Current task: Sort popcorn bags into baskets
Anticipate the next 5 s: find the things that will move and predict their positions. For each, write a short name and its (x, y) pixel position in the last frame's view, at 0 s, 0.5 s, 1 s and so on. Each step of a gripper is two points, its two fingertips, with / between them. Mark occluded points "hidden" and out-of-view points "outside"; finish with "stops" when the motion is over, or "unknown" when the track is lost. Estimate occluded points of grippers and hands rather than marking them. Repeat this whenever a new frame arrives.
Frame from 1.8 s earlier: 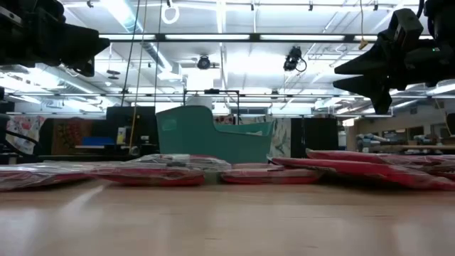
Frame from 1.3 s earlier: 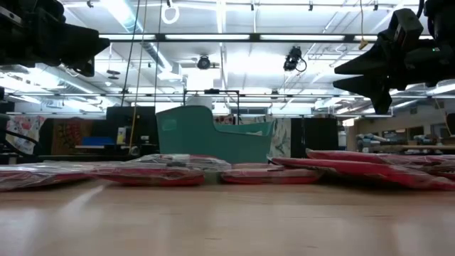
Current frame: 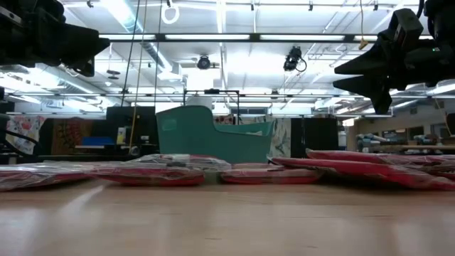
red popcorn bag: (178, 164) (178, 164) (178, 164) (178, 164) (178, 164) (178, 164) (185, 161) (194, 159) (201, 151) (200, 138) (184, 143)
red popcorn bag: (148, 175) (148, 175) (148, 175) (148, 175) (148, 175) (148, 175) (160, 172) (176, 168) (185, 157) (182, 135) (153, 133)
robot's left gripper: (108, 43)/(99, 36) (108, 43)/(99, 36) (106, 8)/outside (125, 37)/(117, 24) (120, 97)/(107, 89) (148, 136)/(122, 148) (152, 165)/(125, 182) (141, 187)/(139, 189) (147, 136)/(147, 137) (157, 110)/(157, 110) (166, 80)/(165, 80)

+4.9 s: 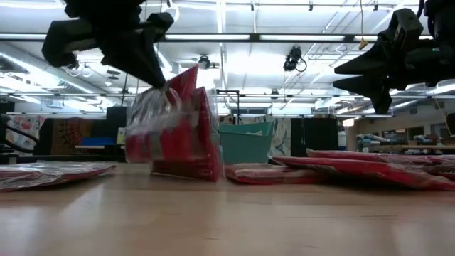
red popcorn bag: (189, 135) (170, 167) (172, 167) (176, 167) (182, 155) (214, 93) (224, 82) hidden hidden hidden hidden
red popcorn bag: (164, 121) (121, 170) (119, 170) (117, 172) stops
robot's left gripper: (164, 85)/(164, 85) (152, 81)/(151, 81) (143, 115)/(121, 125) (151, 157)/(129, 172) (145, 165)/(144, 166) (190, 62)/(190, 62) (220, 64)/(220, 64) (214, 102)/(216, 102) (232, 84)/(233, 81) (231, 70)/(228, 66) (213, 67)/(206, 62)

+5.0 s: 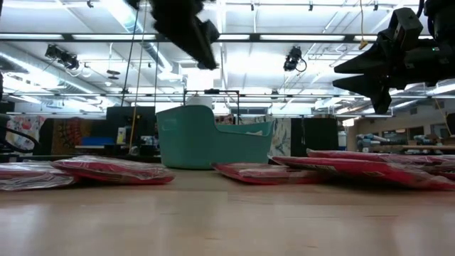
red popcorn bag: (368, 173) (368, 173) (368, 173) (368, 173) (368, 173) (374, 173) (376, 174) (375, 174) (374, 175) (365, 174) (309, 116)
red popcorn bag: (272, 174) (272, 174) (272, 174) (272, 174) (272, 174) (271, 175) (270, 175) (264, 174) (255, 173) stops
red popcorn bag: (377, 161) (377, 161) (377, 161) (377, 161) (377, 161) (379, 161) (380, 161) (384, 161) (387, 161) (384, 160) (381, 166)
robot's left gripper: (213, 67)/(206, 62) (133, 98)/(114, 94) (72, 102)/(49, 102) (171, 102)/(157, 112) (260, 123)/(251, 135) (306, 156)/(297, 170) (328, 136)/(319, 152) (332, 155)/(322, 169) (325, 167)/(318, 178) (318, 166)/(318, 166) (285, 87)/(285, 88)

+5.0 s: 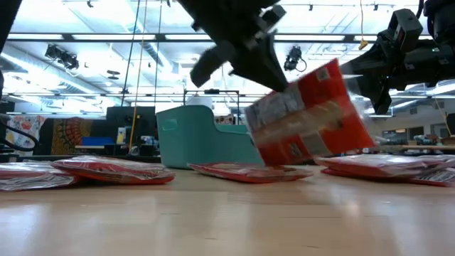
red popcorn bag: (309, 116) (261, 55) (213, 99) (203, 114) hidden hidden hidden hidden hidden hidden hidden
robot's left gripper: (285, 87)/(285, 88) (247, 31)/(247, 31) (205, 93)/(205, 93) (204, 100)/(205, 100) (235, 80)/(237, 75) (226, 61)/(216, 58) (201, 95)/(177, 103) (181, 121)/(154, 130) (156, 138)/(125, 148) (194, 135)/(171, 151) (235, 158)/(217, 179)

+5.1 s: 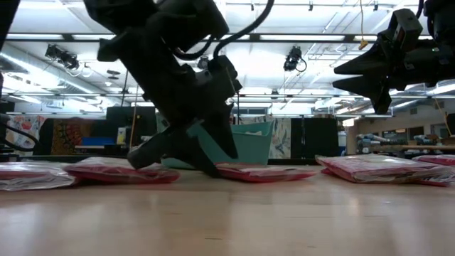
red popcorn bag: (122, 171) (122, 171) (116, 171) (116, 171) (116, 171) (116, 171) (116, 171) (116, 171) (149, 141) (190, 104) (231, 67)
red popcorn bag: (259, 173) (255, 169) (249, 133) (249, 69) (233, 82) hidden hidden hidden hidden hidden hidden
robot's left gripper: (234, 161)/(217, 180) (218, 181)/(217, 182) (231, 125)/(231, 125) (232, 42)/(232, 42) (221, 82)/(221, 82) (217, 97)/(220, 98) (154, 104)/(137, 95) (111, 143)/(88, 154) (110, 160)/(84, 173) (102, 167)/(101, 168) (188, 76)/(188, 76)

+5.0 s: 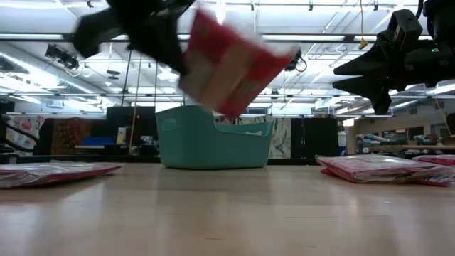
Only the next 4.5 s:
red popcorn bag: (231, 67) (244, 77) (226, 106) hidden hidden hidden hidden hidden hidden hidden
red popcorn bag: (45, 174) (45, 174) (45, 174) (45, 174) (45, 174) (45, 174) (45, 174) (45, 169) (44, 159) (47, 164)
robot's left gripper: (188, 76)/(188, 76) (218, 81)/(218, 81) (204, 109)/(204, 109) (216, 110)/(216, 110) (184, 90)/(164, 90) (41, 115)/(5, 114) (40, 151)/(13, 157) (37, 166)/(7, 174) (34, 174)/(14, 180) (39, 163)/(38, 163)

